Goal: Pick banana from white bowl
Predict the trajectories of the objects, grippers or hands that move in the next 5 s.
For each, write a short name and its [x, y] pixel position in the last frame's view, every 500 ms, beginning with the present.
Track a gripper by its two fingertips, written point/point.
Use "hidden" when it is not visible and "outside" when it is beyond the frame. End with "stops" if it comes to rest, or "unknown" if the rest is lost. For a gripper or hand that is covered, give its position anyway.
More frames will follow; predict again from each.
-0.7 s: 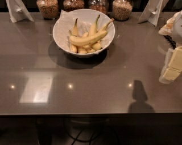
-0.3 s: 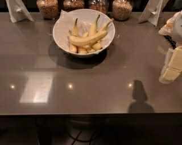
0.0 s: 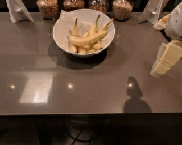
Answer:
robot gripper with beige fingers: [154, 75]/[154, 27] [135, 63]/[139, 17] [116, 54]/[121, 11] [103, 49]/[107, 7] [98, 49]/[102, 7] [88, 48]/[89, 8] [83, 45]/[82, 15] [82, 44]/[80, 23] [84, 48]/[82, 26] [87, 50]/[84, 31] [88, 50]/[86, 34]

